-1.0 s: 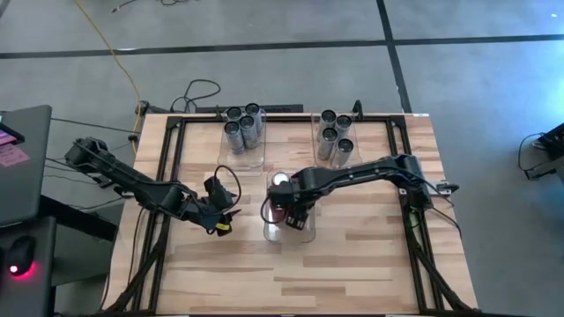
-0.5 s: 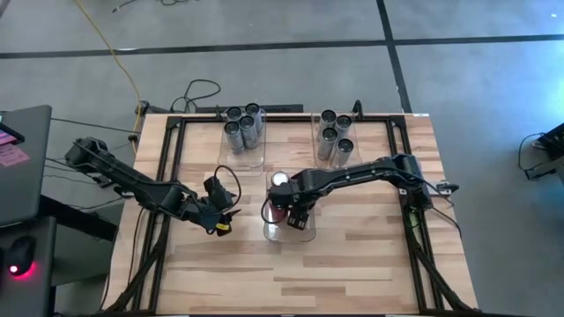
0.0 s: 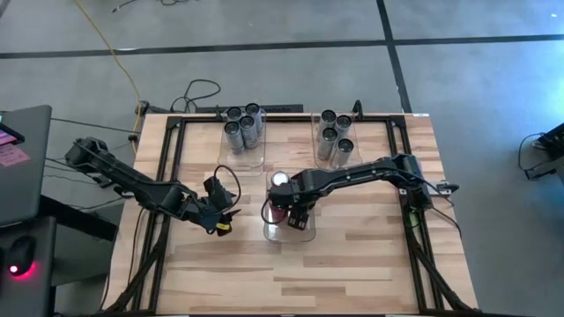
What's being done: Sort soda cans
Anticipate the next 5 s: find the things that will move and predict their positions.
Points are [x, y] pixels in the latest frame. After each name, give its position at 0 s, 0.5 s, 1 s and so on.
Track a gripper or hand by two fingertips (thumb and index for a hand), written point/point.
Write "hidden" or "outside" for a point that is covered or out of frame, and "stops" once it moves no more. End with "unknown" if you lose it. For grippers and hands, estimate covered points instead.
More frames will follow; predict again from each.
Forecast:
robot's left gripper: [237, 196]/[241, 210] [237, 196]/[242, 210] [241, 193]/[245, 207] [241, 194]/[245, 207] [244, 200]/[246, 215] [250, 193]/[250, 204] [242, 192]/[243, 194] [226, 185]/[226, 185] [219, 180]/[219, 180] [213, 182]/[213, 182] [219, 188]/[219, 188]
robot's right gripper: [300, 212]/[306, 195] [304, 211]/[310, 194] [303, 212]/[309, 193] [304, 215]/[311, 193] [312, 199]/[323, 175] [331, 181]/[344, 165] [350, 177]/[350, 177] [349, 192]/[349, 192] [358, 180]/[358, 180] [362, 182]/[362, 182] [356, 181]/[356, 181]

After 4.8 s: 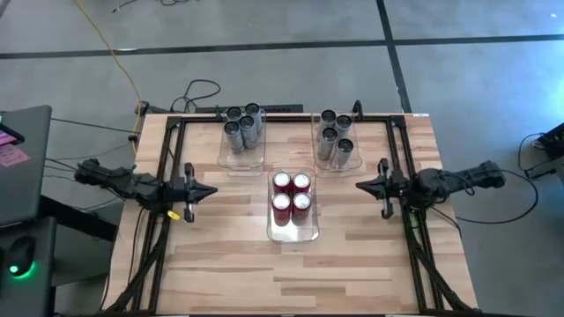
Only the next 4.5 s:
human hand: outside outside outside outside outside outside outside [0, 272]/[9, 250] [1, 265]/[16, 242] [2, 268]/[20, 243]

